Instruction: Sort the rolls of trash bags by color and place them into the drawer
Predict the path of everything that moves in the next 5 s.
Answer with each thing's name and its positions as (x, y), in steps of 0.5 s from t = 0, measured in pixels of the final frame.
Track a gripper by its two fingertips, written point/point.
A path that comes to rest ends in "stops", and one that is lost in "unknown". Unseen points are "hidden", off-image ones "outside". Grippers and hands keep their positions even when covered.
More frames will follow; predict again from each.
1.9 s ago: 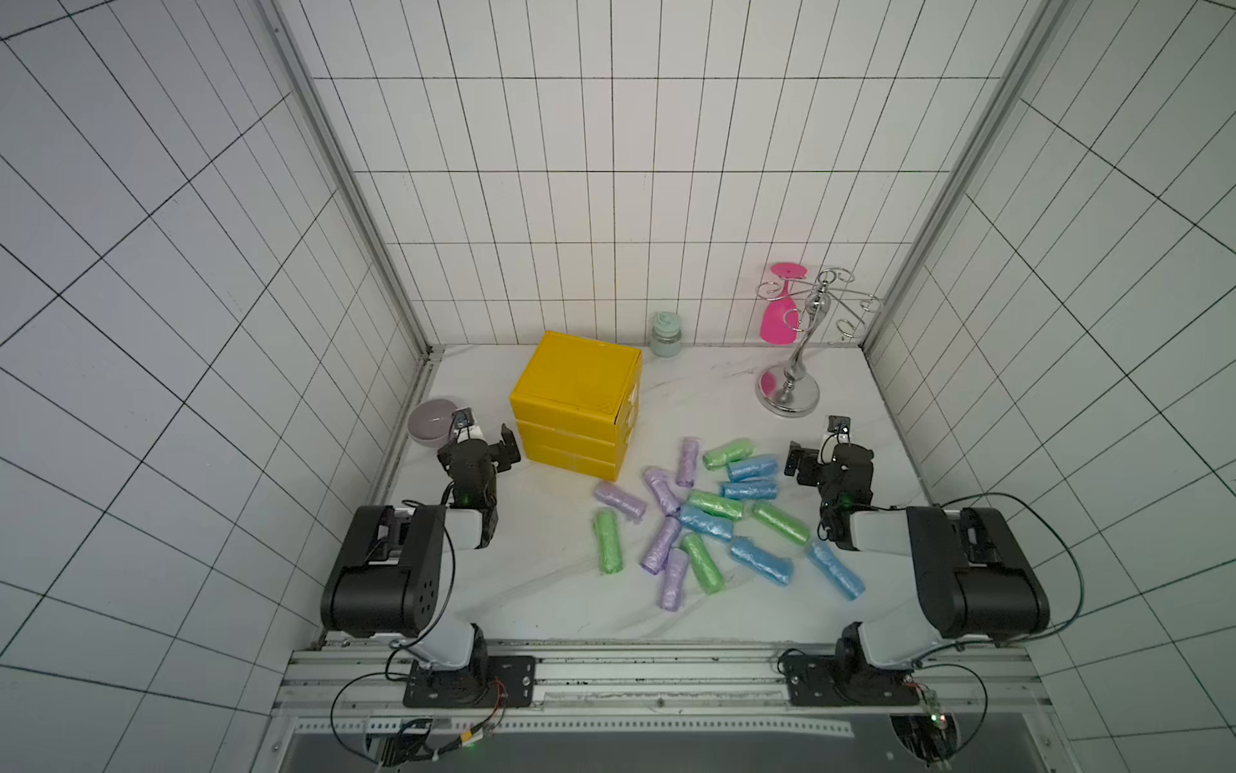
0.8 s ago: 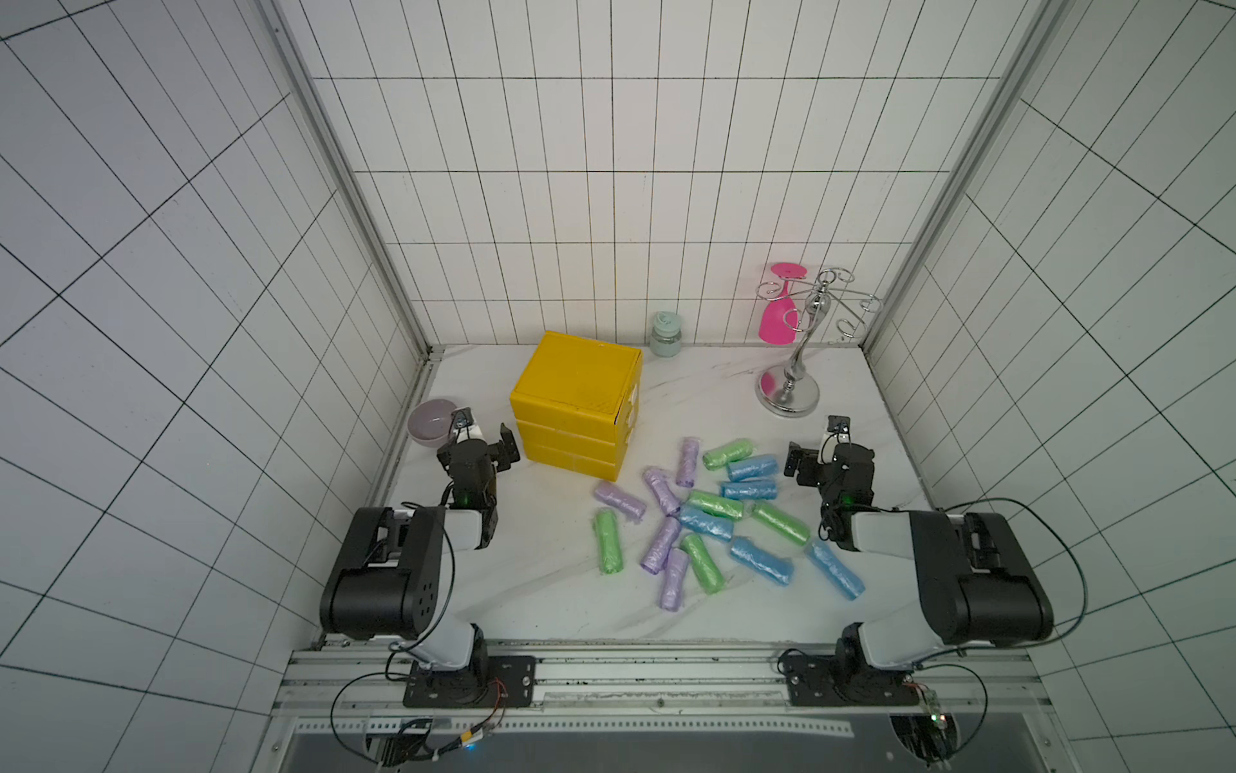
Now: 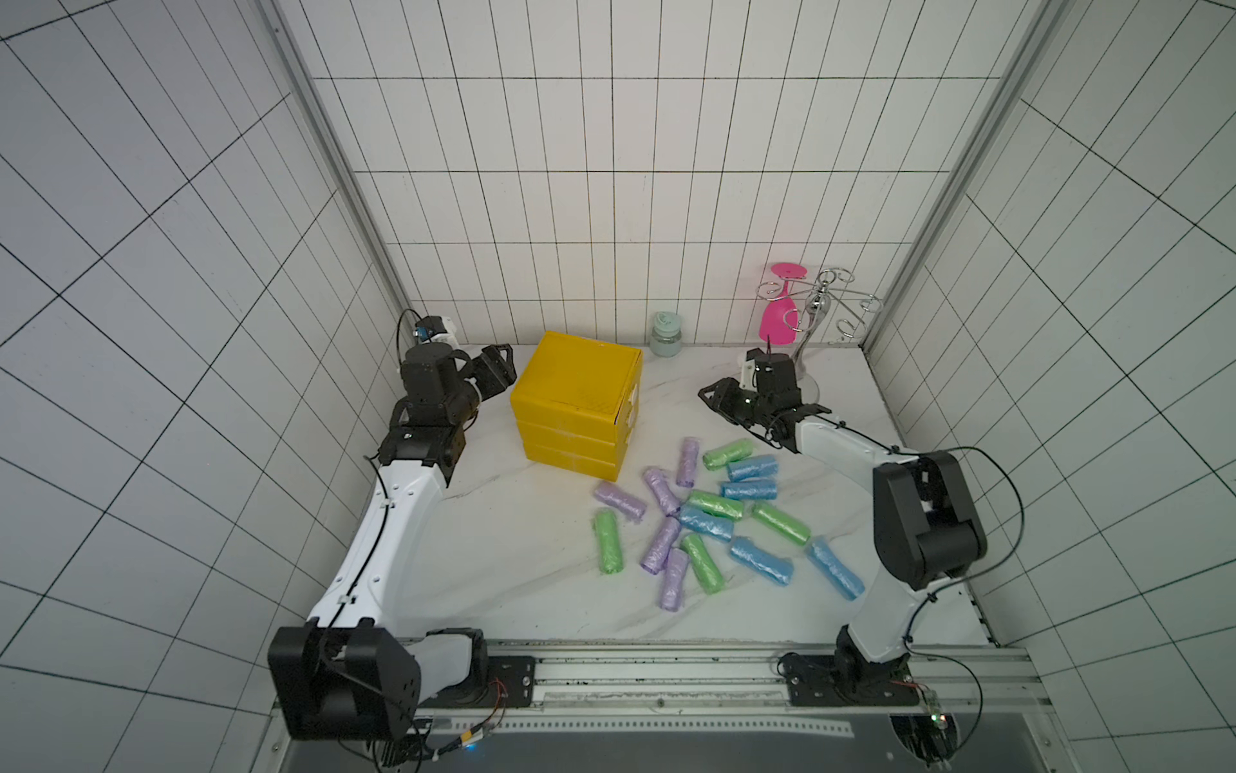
yellow drawer cabinet: (575, 404) (577, 404) (561, 418) (547, 431) (547, 431) (544, 432) (535, 433) stops
yellow drawer: (579, 388) (581, 388) (565, 401) (550, 414) stops
robot's left gripper: (479, 364)/(509, 349) (493, 386)/(524, 373) (502, 399)/(531, 386) (480, 424)/(513, 409) (447, 443)/(483, 420) (458, 398)/(490, 382) (494, 384)/(525, 372) (490, 381)/(521, 370) (458, 398)/(490, 384) (456, 410)/(485, 396) (455, 416)/(484, 401)
robot's right gripper: (701, 392)/(711, 399) (646, 378)/(654, 384) (617, 385)/(624, 392) (602, 421)/(608, 426) (606, 411)/(613, 417) (616, 434)/(624, 437) (591, 453)/(599, 455) (604, 444)/(616, 447) (613, 408)/(631, 411) (592, 394)/(610, 398) (589, 397)/(601, 400)

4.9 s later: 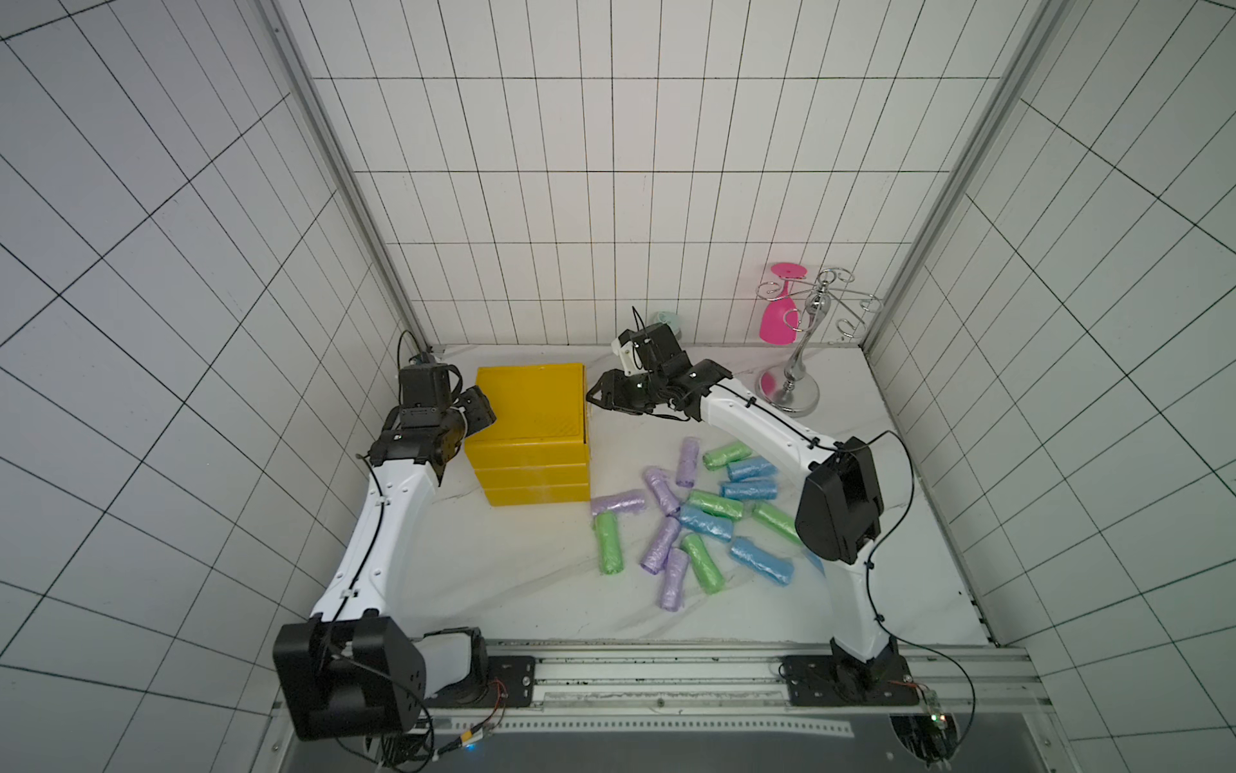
yellow drawer: (535, 414) (562, 411) (589, 409) (607, 409) stops
green trash bag roll: (701, 562) (701, 562) (701, 562) (701, 562) (701, 562) (701, 562) (701, 562) (701, 562) (703, 562) (712, 521) (665, 433)
robot's left gripper: (456, 415)/(485, 400) (452, 419)/(480, 403) (449, 420)/(476, 403) (450, 419)/(476, 402) (448, 415)/(475, 397) (503, 425)/(529, 414) (545, 509)/(571, 500) (545, 532)/(570, 522) (545, 533)/(570, 522) (531, 476)/(561, 467) (519, 401)/(545, 387)
robot's right gripper: (587, 397)/(603, 401) (595, 395)/(596, 396) (646, 387)/(647, 387) (658, 390)/(659, 390) (664, 373)/(680, 378) (702, 431)/(716, 433) (702, 538)/(721, 536) (695, 563)/(713, 558) (697, 564)/(708, 561) (711, 533)/(720, 531) (666, 424)/(674, 423)

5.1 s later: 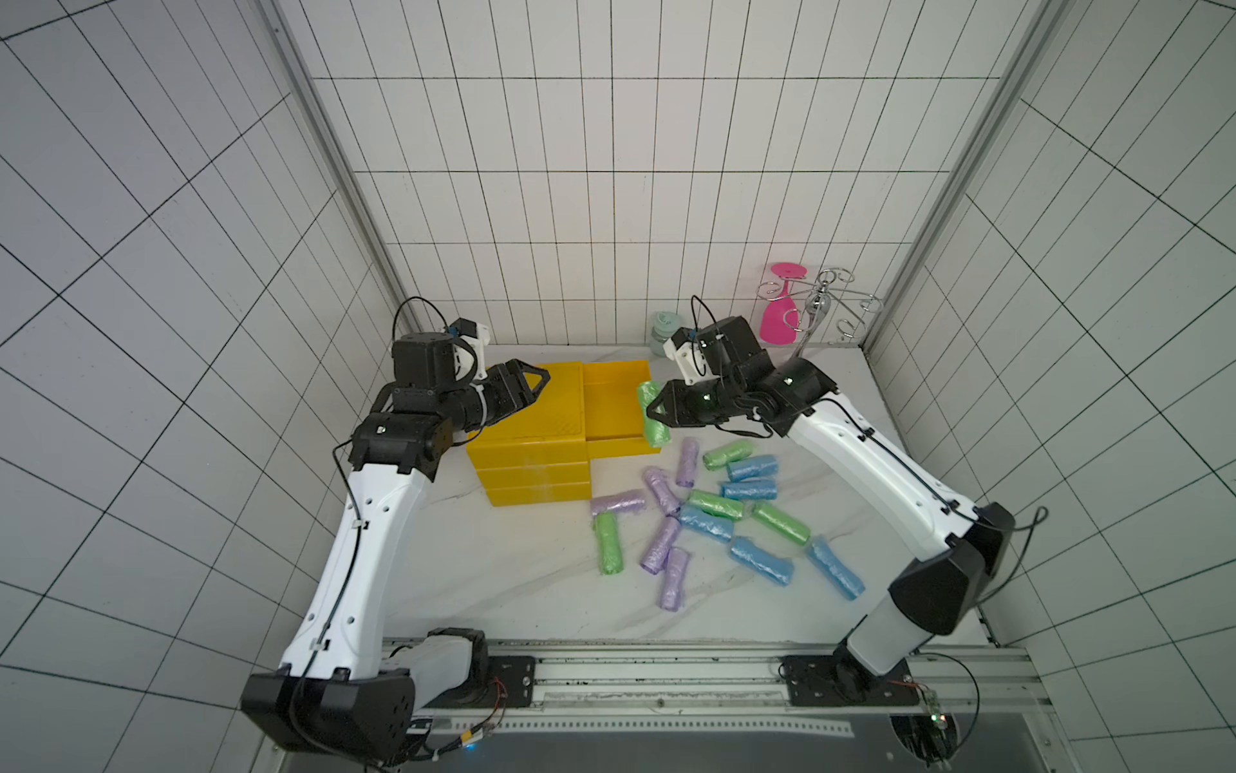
green trash bag roll: (653, 414) (623, 403) (599, 402) stops
green trash bag roll: (608, 541) (608, 541) (608, 541) (608, 541) (608, 541) (608, 541) (608, 541) (608, 543) (607, 538) (623, 523) (635, 439)
robot's left gripper: (521, 390)/(547, 375) (510, 378)/(533, 363) (511, 381)/(535, 366) (511, 381)/(535, 366) (538, 426)/(566, 419) (519, 487)/(548, 478) (521, 496)/(549, 485) (524, 499)/(551, 488) (525, 498)/(552, 486) (527, 462)/(555, 450) (537, 421)/(563, 409)
robot's right gripper: (650, 411)/(658, 411) (605, 393)/(612, 395) (597, 391)/(612, 396) (607, 380)/(622, 383) (662, 433)/(679, 431) (625, 525)/(646, 519) (606, 543)/(630, 538) (599, 544)/(619, 539) (603, 542)/(612, 540) (620, 522)/(627, 520) (642, 440)/(649, 440)

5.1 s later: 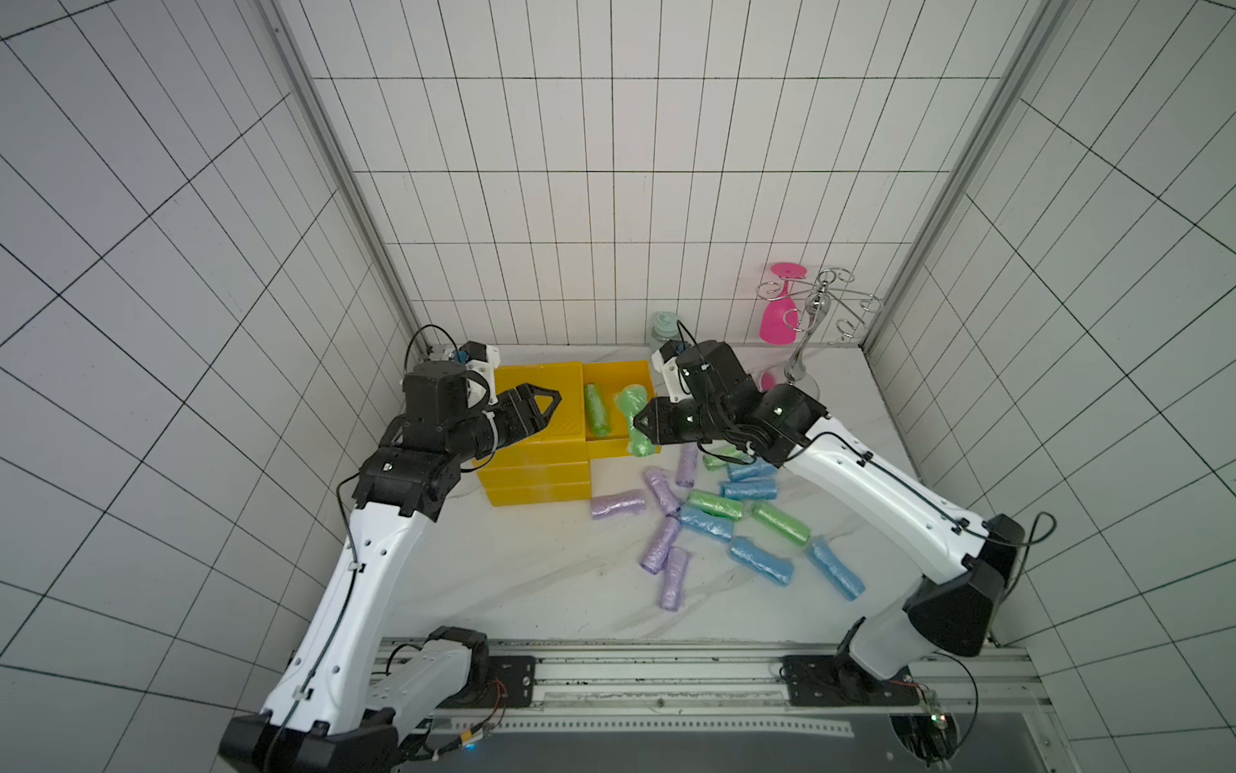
green trash bag roll: (637, 419) (612, 400) (608, 408) stops
robot's left gripper: (532, 409)/(558, 396) (511, 392)/(534, 376) (513, 395)/(535, 379) (514, 398)/(535, 382) (525, 403)/(548, 389) (573, 440)/(600, 434) (580, 464)/(608, 458) stops
robot's right gripper: (636, 422)/(643, 422) (611, 400)/(618, 399) (606, 408)/(613, 407) (592, 405)/(612, 405) (613, 376)/(634, 375) (699, 419)/(722, 419) (753, 478)/(776, 492) (790, 489)/(803, 523) (781, 501)/(792, 533) (773, 511)/(784, 542) (775, 516)/(779, 527)

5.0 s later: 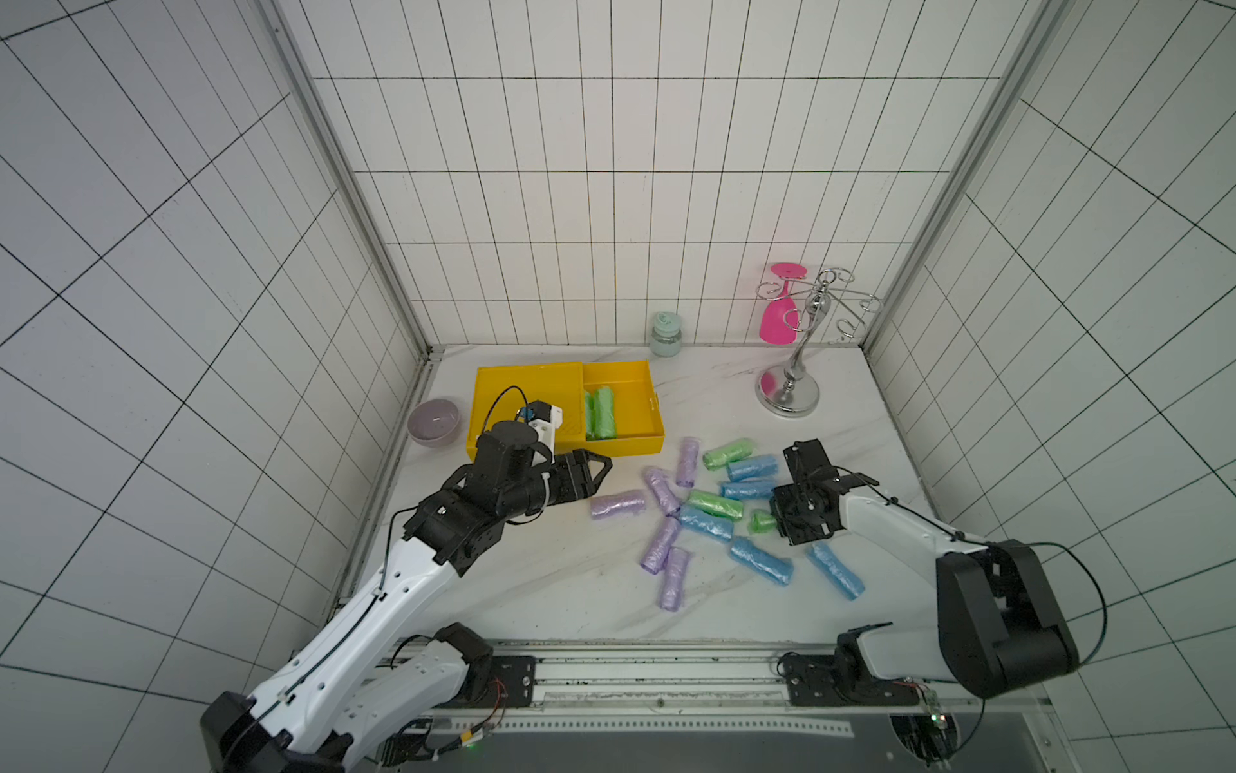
green trash bag roll: (778, 518) (767, 485) (705, 385) (634, 404) (623, 408) stops
robot's left gripper: (583, 469)/(610, 463) (568, 434)/(595, 426) (532, 400)/(557, 388) (503, 389)/(530, 376) (507, 398)/(533, 385) (511, 395)/(536, 382) (513, 397)/(538, 384) (526, 403)/(551, 391) (572, 430)/(601, 425) (579, 453)/(608, 447) (580, 456)/(609, 451)
robot's right gripper: (775, 516)/(779, 527) (764, 480)/(768, 489) (698, 385)/(705, 388) (613, 404)/(621, 404) (620, 404)/(629, 404) (612, 413)/(620, 413) (598, 405)/(620, 406) (618, 374)/(640, 373) (704, 408)/(728, 412) (728, 429)/(747, 441) (723, 433)/(740, 448)

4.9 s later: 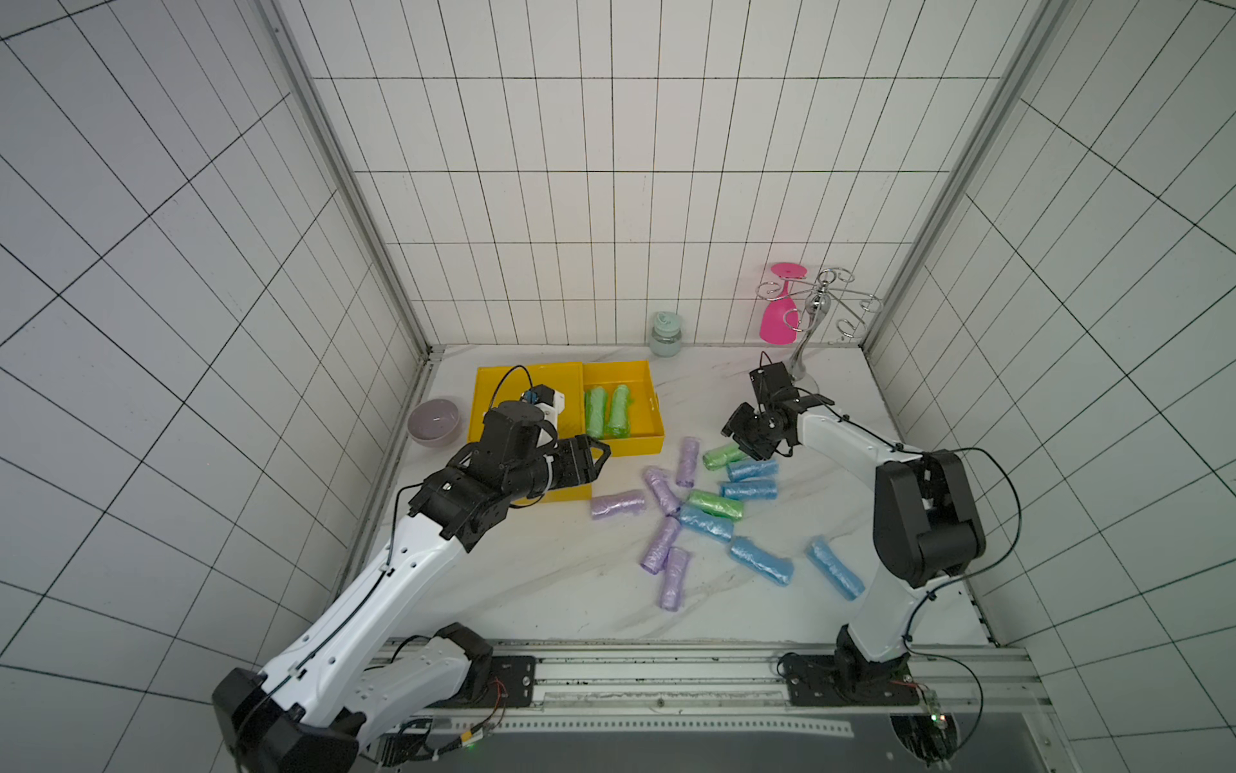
green trash bag roll: (728, 454) (728, 454) (728, 452) (724, 428) (666, 391) (626, 394) (619, 408) stops
robot's left gripper: (580, 456)/(608, 451) (580, 459)/(609, 453) (581, 461)/(609, 455) (568, 442)/(597, 435) (515, 402)/(538, 387) (510, 398)/(532, 382) (511, 400)/(532, 384) (532, 406)/(557, 394) (580, 440)/(609, 436) (577, 462)/(605, 456) (577, 464)/(605, 458)
robot's right gripper: (724, 432)/(741, 446) (725, 442)/(742, 458) (724, 449)/(734, 459) (734, 419)/(741, 424) (679, 362)/(687, 363) (612, 400)/(620, 400) (603, 400)/(622, 402) (615, 377)/(637, 377) (698, 435)/(717, 434) (707, 512)/(725, 508) (706, 510)/(725, 505)

